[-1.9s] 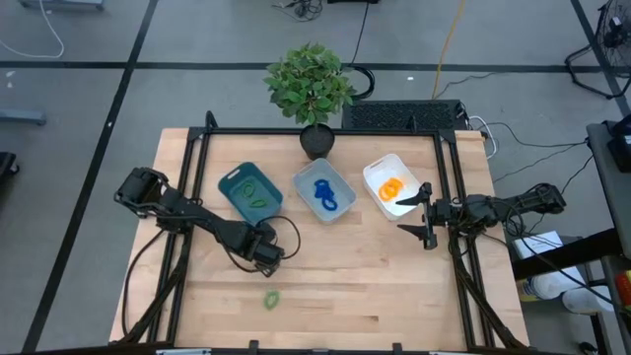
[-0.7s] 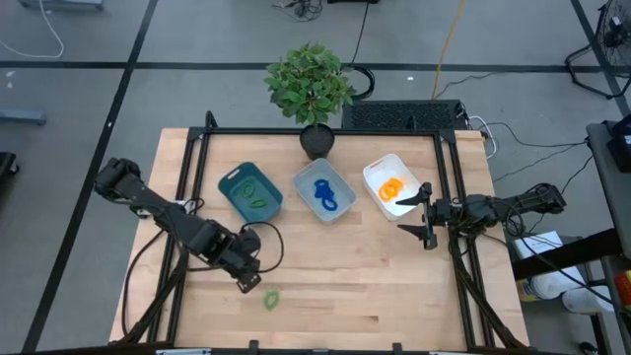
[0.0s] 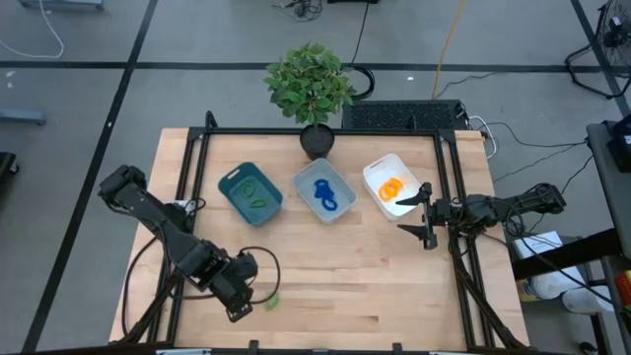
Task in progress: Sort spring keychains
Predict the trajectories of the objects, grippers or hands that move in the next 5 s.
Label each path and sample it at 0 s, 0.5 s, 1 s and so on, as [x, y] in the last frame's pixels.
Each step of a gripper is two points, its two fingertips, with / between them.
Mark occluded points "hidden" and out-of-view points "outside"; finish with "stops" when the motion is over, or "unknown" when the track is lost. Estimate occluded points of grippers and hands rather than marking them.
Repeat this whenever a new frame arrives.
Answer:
robot's left gripper: [240, 291]/[240, 291] [243, 263]/[243, 263] [247, 216]/[247, 216] [249, 183]/[249, 183] [247, 186]/[247, 186] [249, 198]/[250, 199] [246, 187]/[254, 200] [242, 186]/[254, 205] [244, 214]/[255, 236] [249, 248]/[257, 271] [262, 270]/[263, 296]

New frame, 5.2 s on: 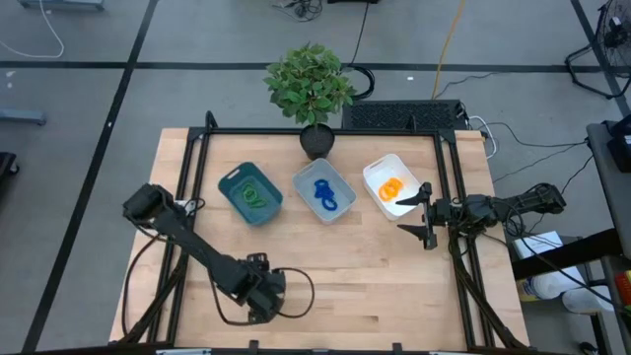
robot's left gripper: [267, 275]/[268, 302] [271, 273]/[271, 299] [274, 285]/[272, 304] [279, 292]/[278, 293] [275, 259]/[275, 259] [258, 226]/[258, 226] [258, 198]/[258, 199] [254, 187]/[254, 187] [256, 194]/[256, 194] [254, 199]/[255, 199] [251, 193]/[261, 204]

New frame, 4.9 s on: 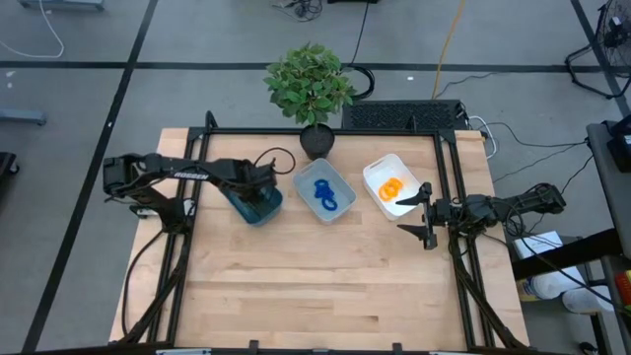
robot's left gripper: [251, 194]/[259, 202] [247, 181]/[260, 197] [256, 196]/[266, 215] [282, 218]/[286, 241] [275, 197]/[278, 219] [256, 186]/[262, 208] [249, 181]/[255, 201] [250, 187]/[255, 208] [248, 186]/[252, 206] [246, 182]/[251, 202] [246, 181]/[251, 201]

